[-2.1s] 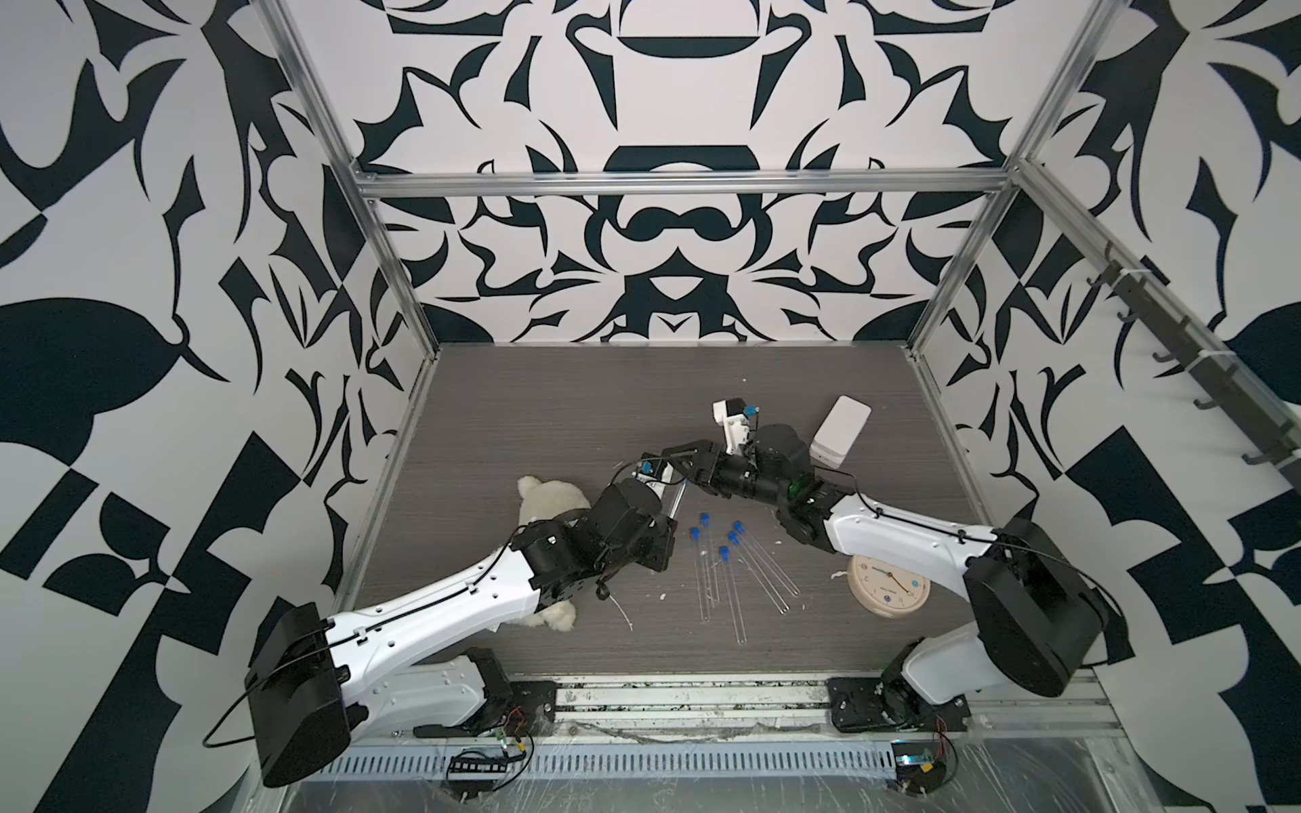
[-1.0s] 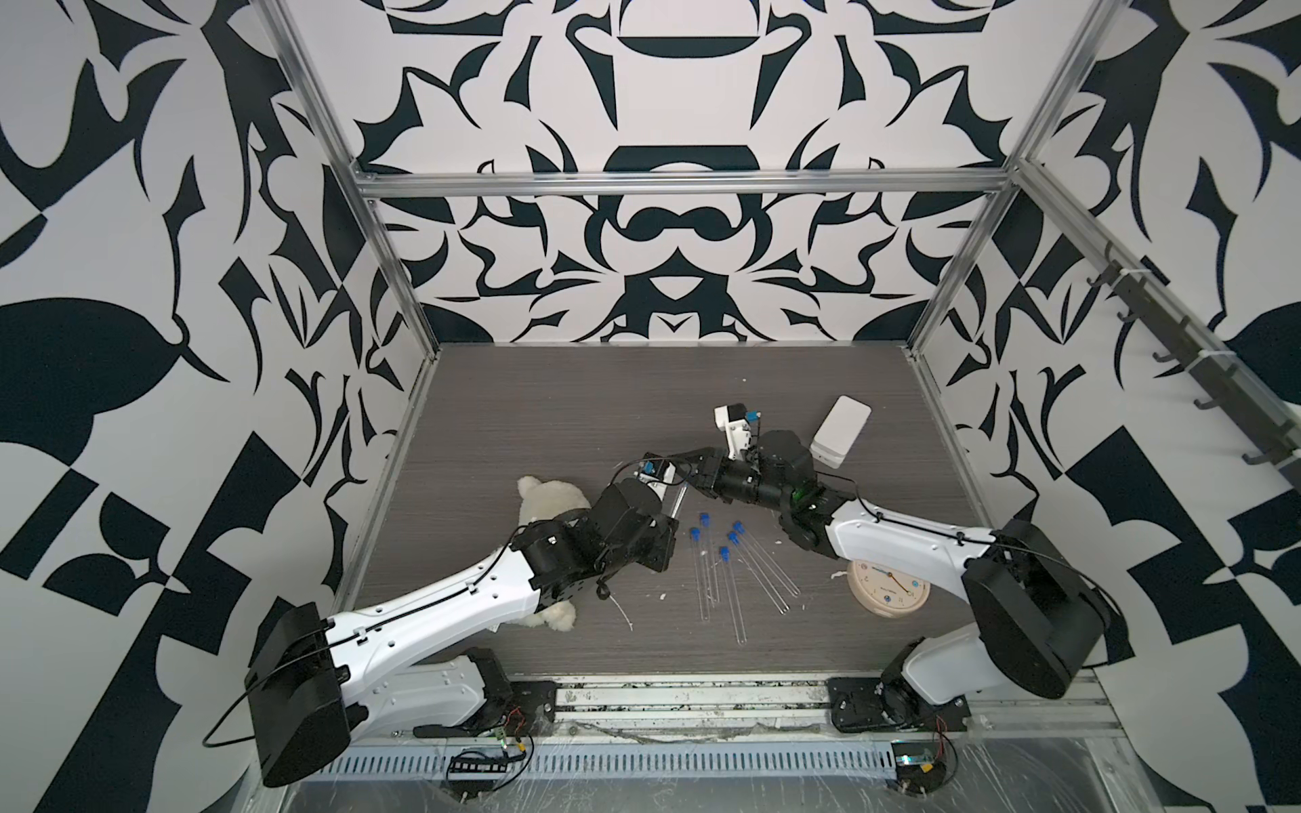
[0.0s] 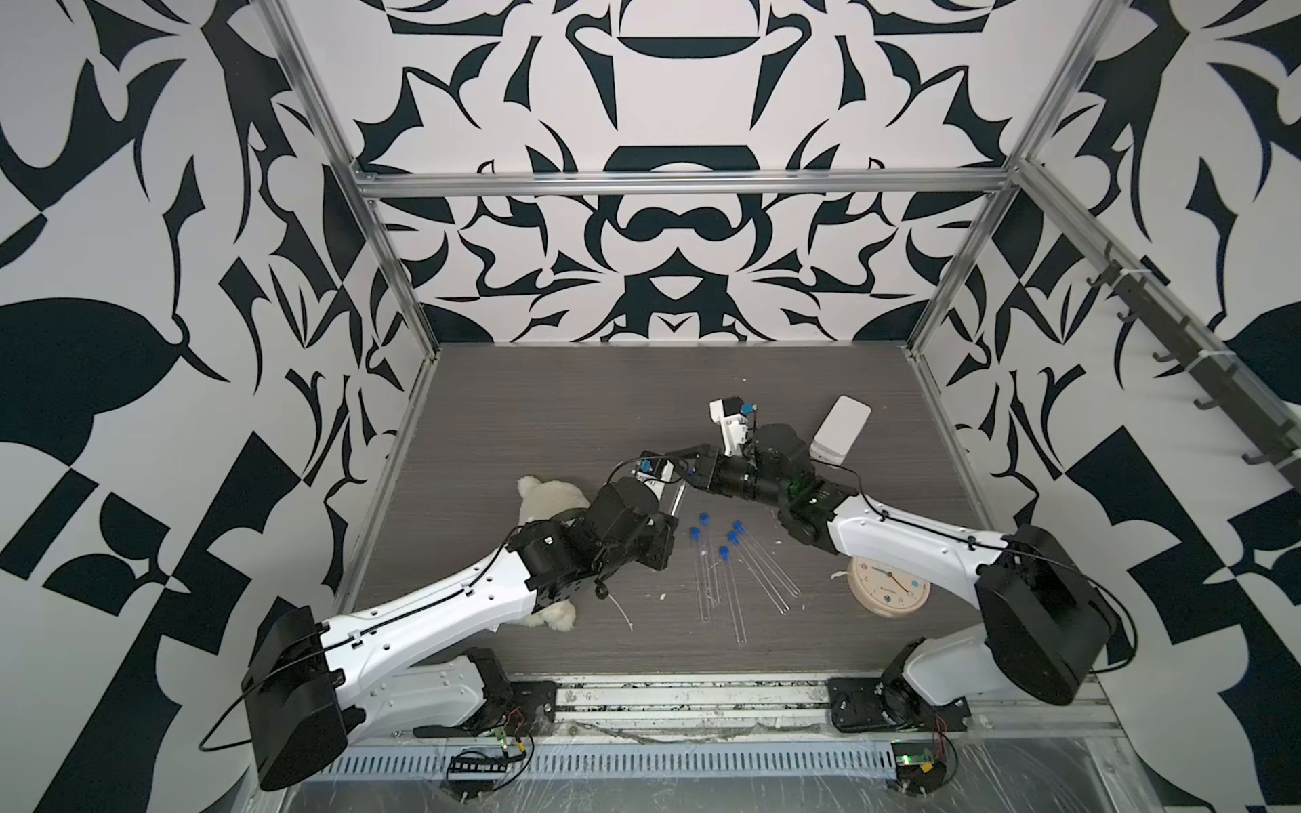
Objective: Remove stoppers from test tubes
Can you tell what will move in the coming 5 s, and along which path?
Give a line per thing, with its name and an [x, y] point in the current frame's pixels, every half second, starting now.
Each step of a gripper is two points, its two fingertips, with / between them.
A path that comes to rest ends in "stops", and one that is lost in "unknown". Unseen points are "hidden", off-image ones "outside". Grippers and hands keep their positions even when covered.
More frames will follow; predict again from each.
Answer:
clear test tube: [671, 510] [673, 504] [677, 506] [674, 509] [663, 515] [634, 528] stops
left gripper: [665, 514]/[675, 518] [667, 508]/[677, 512] [671, 510]/[681, 514] [666, 514]/[676, 518] [656, 520]/[666, 524] [627, 534]/[641, 536] [624, 530]/[646, 533] [624, 526]/[649, 529] [634, 526]/[659, 530] [657, 537]/[681, 541] [693, 557]/[718, 561]
right gripper: [667, 455]/[671, 463] [669, 449]/[671, 457] [675, 449]/[677, 457] [683, 444]/[685, 452] [694, 439]/[696, 447] [715, 442]/[717, 450] [723, 468]/[726, 476] [725, 483]/[730, 493] [725, 460]/[729, 477] [745, 450]/[749, 471] [789, 478]/[797, 500]

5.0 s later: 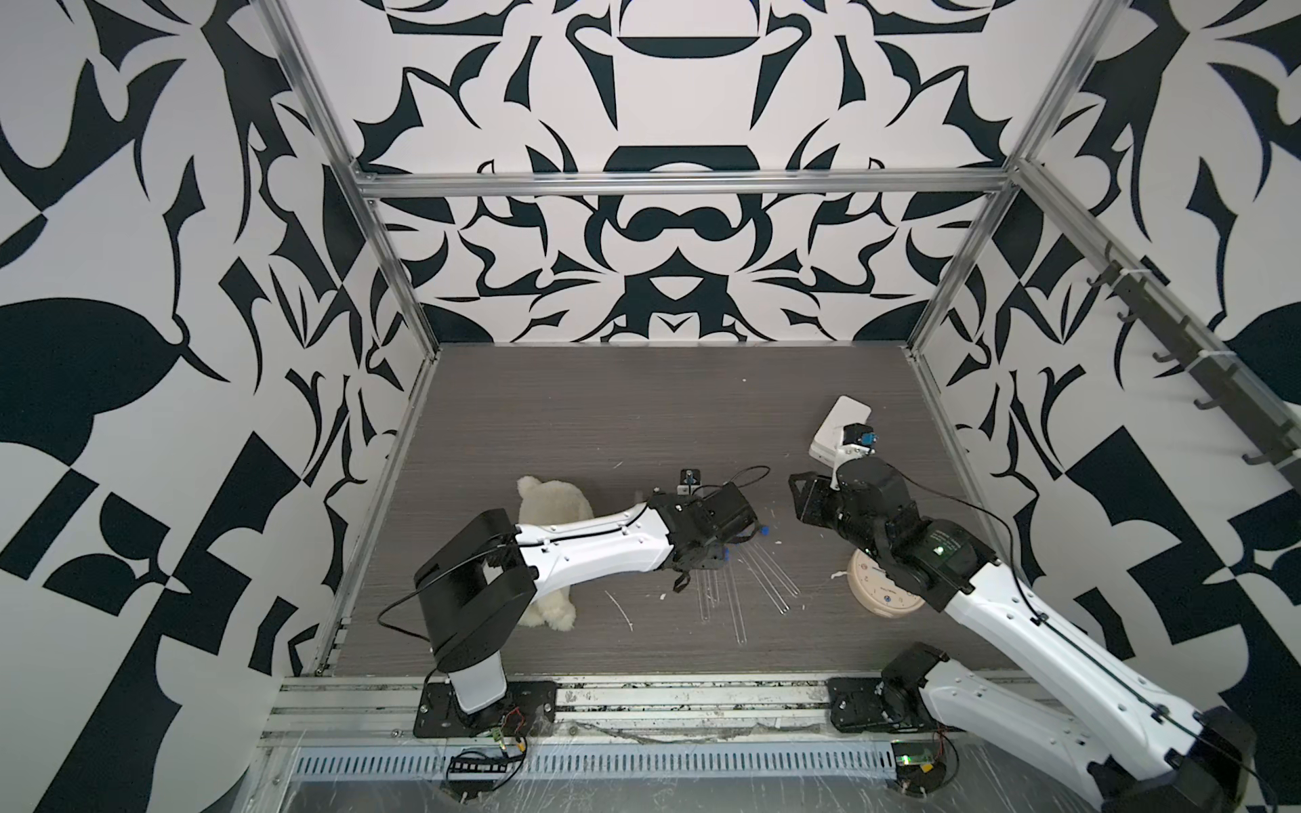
clear test tube: [701, 579] [701, 579] [701, 579] [694, 579] [686, 579] [680, 579] [670, 569] [673, 541] [684, 531] stops
left gripper: [693, 557]/[718, 561] [691, 567]/[716, 571] [689, 575]/[713, 579] [684, 578]/[703, 581] [680, 580]/[693, 582] [676, 581]/[686, 583] [666, 569]/[676, 571] [669, 543]/[679, 545] [680, 532]/[690, 535] stops
right gripper: [789, 478]/[797, 500] [789, 486]/[795, 508] [785, 490]/[791, 510] [782, 490]/[789, 510] [780, 490]/[788, 510] [777, 489]/[785, 509] [775, 485]/[783, 505] [745, 466]/[754, 485] [714, 458]/[723, 477] [695, 457]/[703, 475] [692, 458]/[700, 473]

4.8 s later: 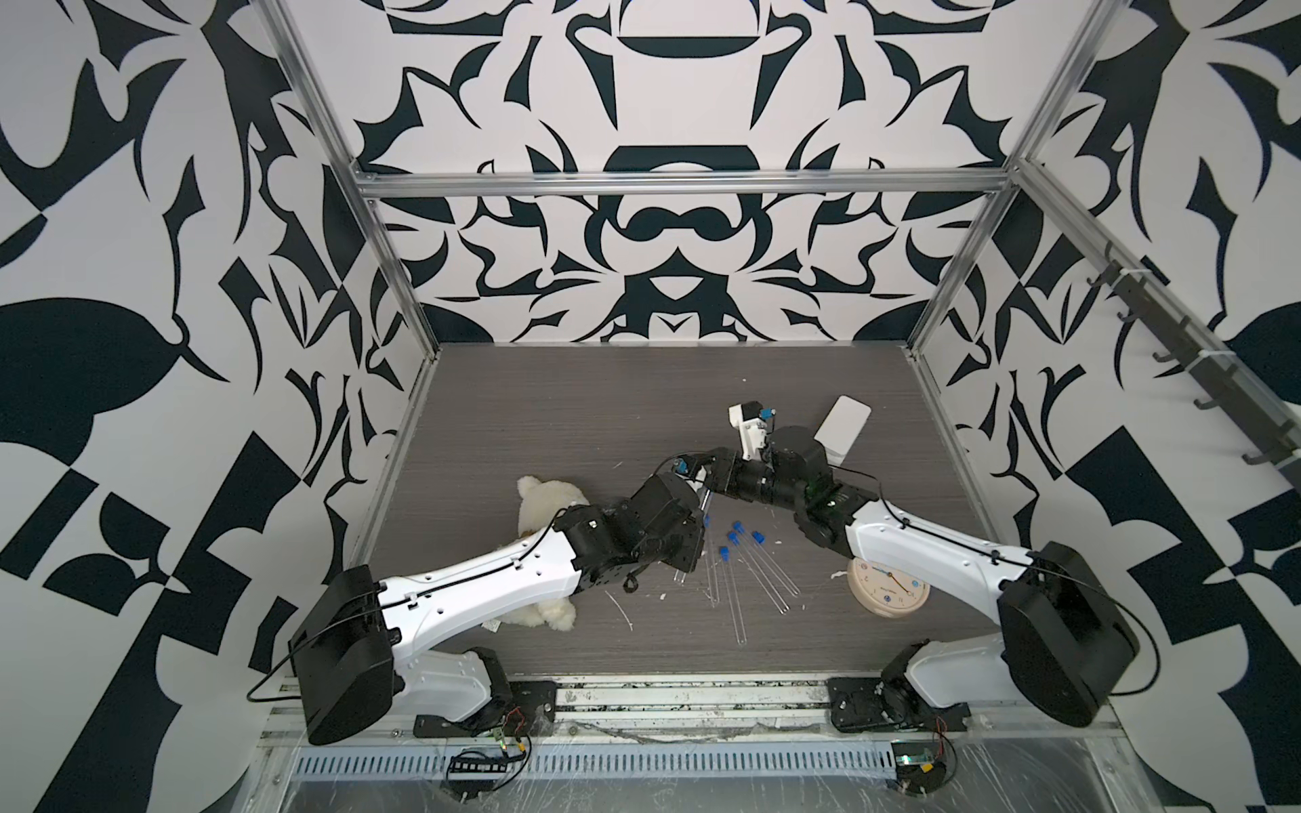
clear test tube: [693, 530] [693, 530] [693, 530] [693, 530] [693, 530] [693, 530] [691, 532] [679, 541] [667, 537] [637, 535] [607, 541]
left gripper: [689, 530]/[699, 535] [689, 530]/[699, 535] [689, 530]/[699, 535] [689, 530]/[699, 535] [689, 530]/[699, 535] [689, 530]/[699, 535] [687, 532]/[697, 536] [675, 541]/[685, 545] [661, 539]/[673, 543] [632, 541]/[643, 543] [603, 543]/[614, 546]
right gripper: [691, 457]/[699, 474] [693, 459]/[700, 473] [695, 460]/[701, 472] [697, 461]/[701, 472] [700, 463]/[704, 472] [701, 461]/[705, 470] [700, 459]/[704, 467] [693, 449]/[695, 457] [710, 451]/[712, 459] [744, 448]/[746, 456] [746, 459]/[748, 467]

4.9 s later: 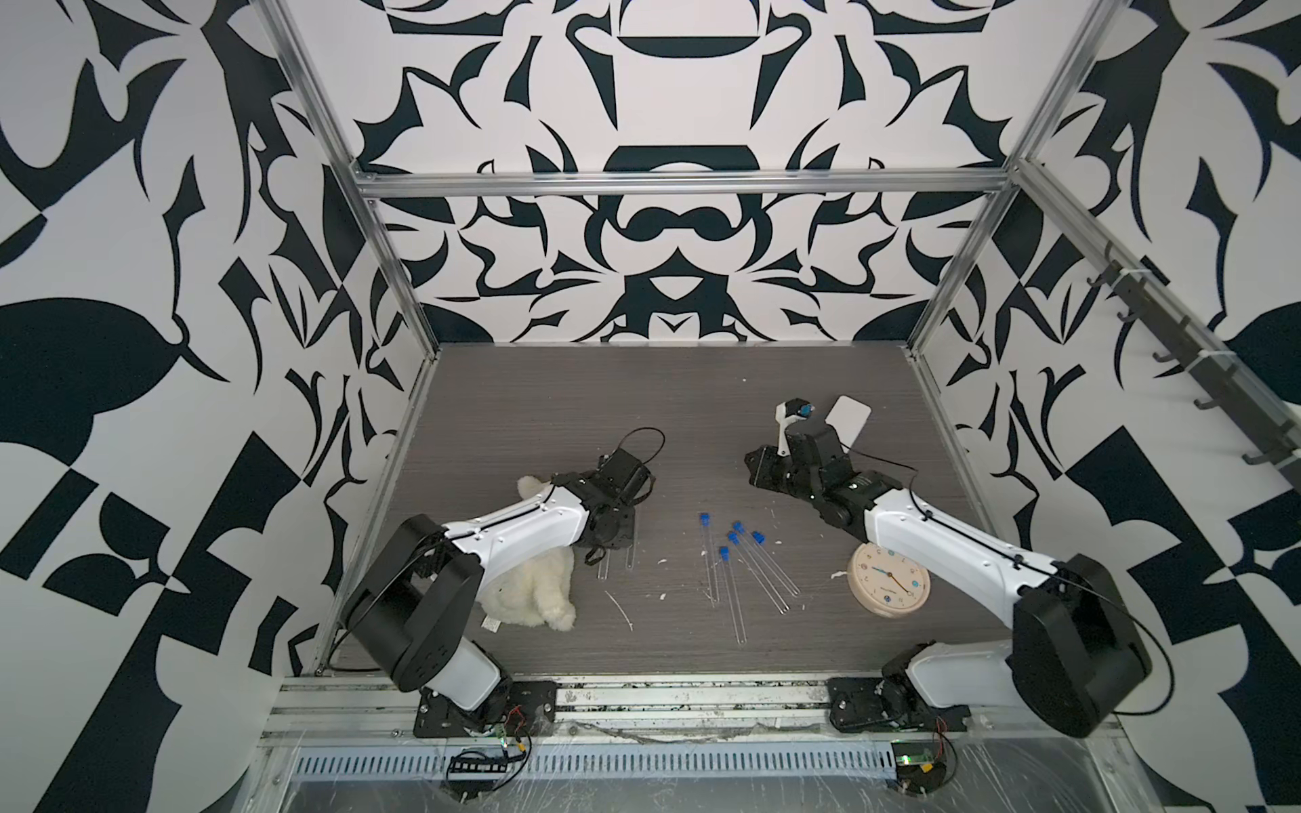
left gripper: [604, 543]/[614, 545] [602, 547]/[612, 549] [596, 543]/[620, 545] [598, 524]/[622, 528] [600, 528]/[624, 533] [653, 535]/[677, 539] [689, 548]/[713, 552] [702, 559]/[727, 563] [694, 565]/[716, 570] [674, 573]/[692, 578] [660, 581]/[675, 585]
right gripper: [746, 455]/[748, 463] [744, 474]/[746, 482] [740, 488]/[744, 496] [734, 486]/[742, 498] [736, 472]/[742, 488] [773, 447]/[774, 470] [796, 472]/[801, 496] [806, 482]/[811, 506] [805, 484]/[809, 507] [798, 486]/[803, 508] [790, 486]/[796, 508]

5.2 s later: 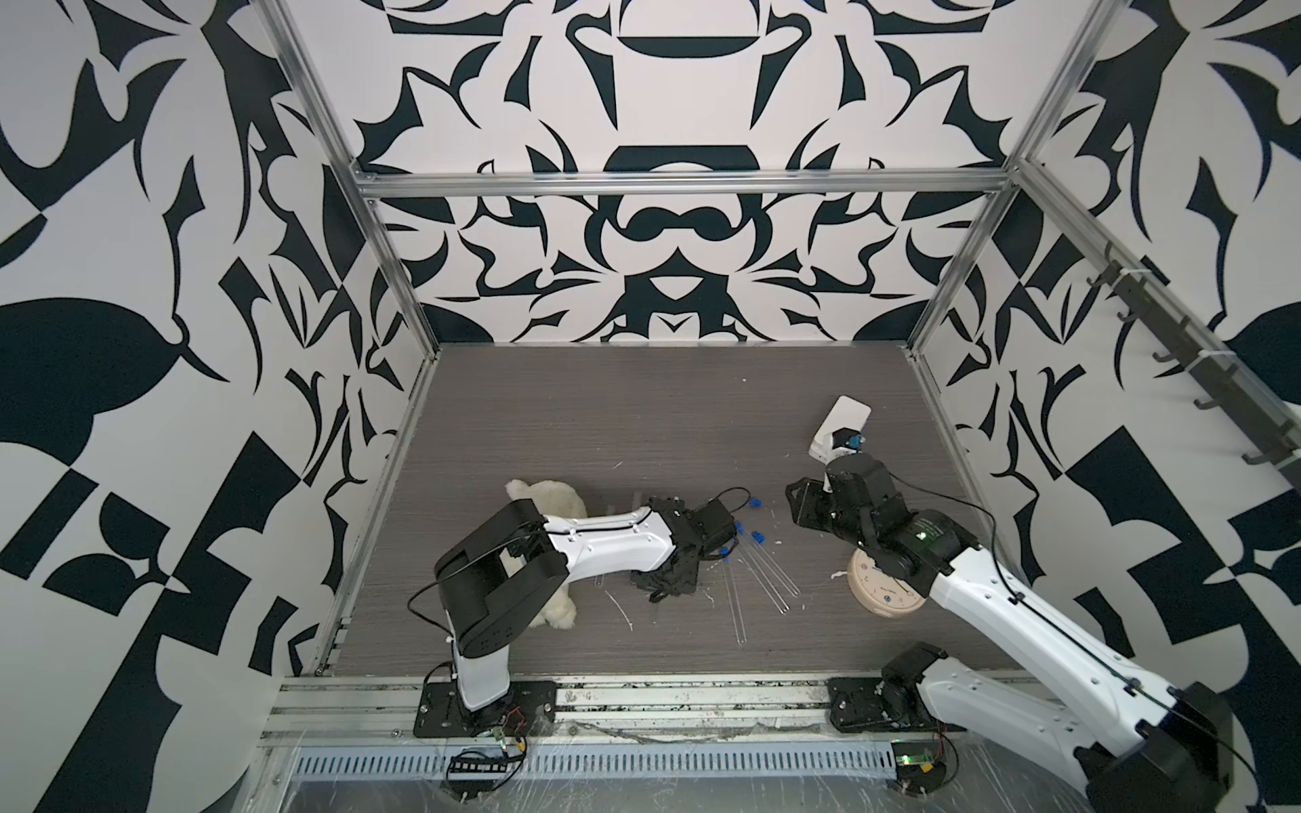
left gripper: [655, 583]/[669, 587] [653, 585]/[663, 589] [653, 585]/[663, 589] [658, 580]/[668, 584] [680, 553]/[690, 557] [688, 535]/[698, 539] stops
right gripper: [787, 486]/[793, 508] [787, 486]/[793, 508] [785, 485]/[791, 508] [785, 482]/[791, 504] [766, 467]/[775, 488] [729, 455]/[738, 475] [701, 457]/[709, 475] stops

